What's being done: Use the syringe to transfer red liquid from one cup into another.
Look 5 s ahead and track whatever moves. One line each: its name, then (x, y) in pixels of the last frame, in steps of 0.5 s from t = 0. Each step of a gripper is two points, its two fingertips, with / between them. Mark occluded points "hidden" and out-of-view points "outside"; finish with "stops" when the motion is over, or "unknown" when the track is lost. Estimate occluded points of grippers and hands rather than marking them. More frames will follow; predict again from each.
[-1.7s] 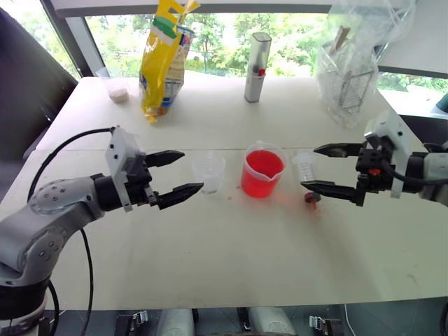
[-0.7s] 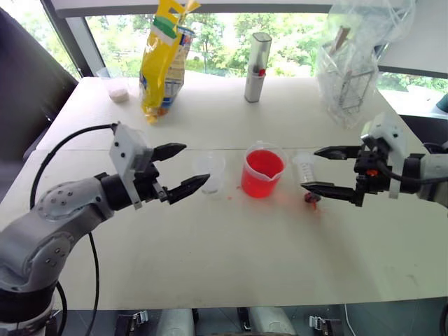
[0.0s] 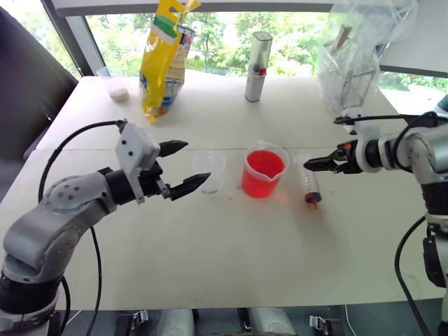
clear plastic syringe: (307, 176) (308, 176) (310, 155) (312, 100) (286, 104) (271, 130) (267, 137) (266, 139) (267, 136) (270, 131) (270, 129)
left gripper: (188, 144)/(211, 174) (190, 145)/(213, 174) (190, 136)/(212, 166) (190, 109)/(210, 142) (216, 87)/(230, 122) (241, 77)/(255, 111) (261, 85)/(271, 109) (270, 96)/(275, 106) (273, 96)/(275, 100) (276, 87)/(277, 91) (277, 84)/(278, 88)
right gripper: (303, 165)/(323, 159) (298, 173)/(314, 162) (296, 156)/(311, 143) (297, 105)/(318, 94) (269, 108)/(294, 100) (256, 132)/(278, 125) (252, 141)/(274, 134) (252, 143)/(273, 135) (252, 142)/(274, 134) (255, 139)/(277, 131) (255, 139)/(277, 132)

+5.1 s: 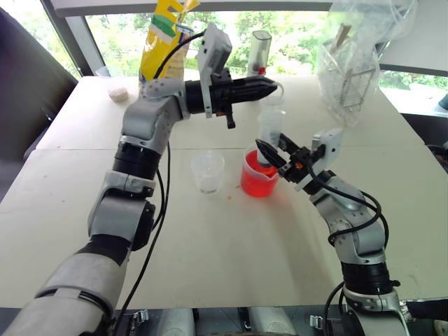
clear plastic syringe: (270, 129) (265, 128) (261, 108) (229, 103) (205, 119) (203, 128) (204, 127) (205, 126) (204, 128) (204, 131) (202, 133)
left gripper: (277, 84)/(278, 87) (263, 66)/(275, 86) (209, 47)/(229, 72) (174, 35)/(198, 63) (178, 39)/(202, 67) (189, 56)/(209, 81) (188, 63)/(207, 86) (188, 71)/(204, 90) (197, 82)/(206, 92) (203, 94)/(206, 97) (201, 99)/(204, 102)
right gripper: (255, 139)/(277, 132) (251, 139)/(272, 131) (245, 121)/(268, 111) (213, 118)/(236, 107) (191, 133)/(212, 121) (190, 141)/(210, 128) (192, 140)/(211, 127) (193, 139)/(212, 126) (193, 140)/(211, 128) stops

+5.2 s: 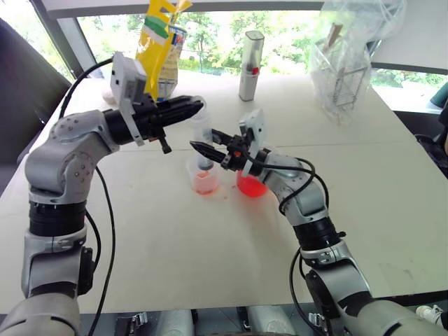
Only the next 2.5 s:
clear plastic syringe: (202, 134) (196, 131) (212, 119) (289, 74) (300, 169) (299, 176)
left gripper: (201, 101)/(204, 104) (179, 81)/(195, 96) (158, 87)/(182, 109) (170, 139)/(190, 163) (174, 143)/(194, 167) (175, 144)/(195, 168)
right gripper: (190, 142)/(208, 129) (183, 139)/(203, 126) (199, 125)/(219, 114) (275, 76)/(295, 72) (288, 167)/(302, 154) (283, 176)/(304, 167)

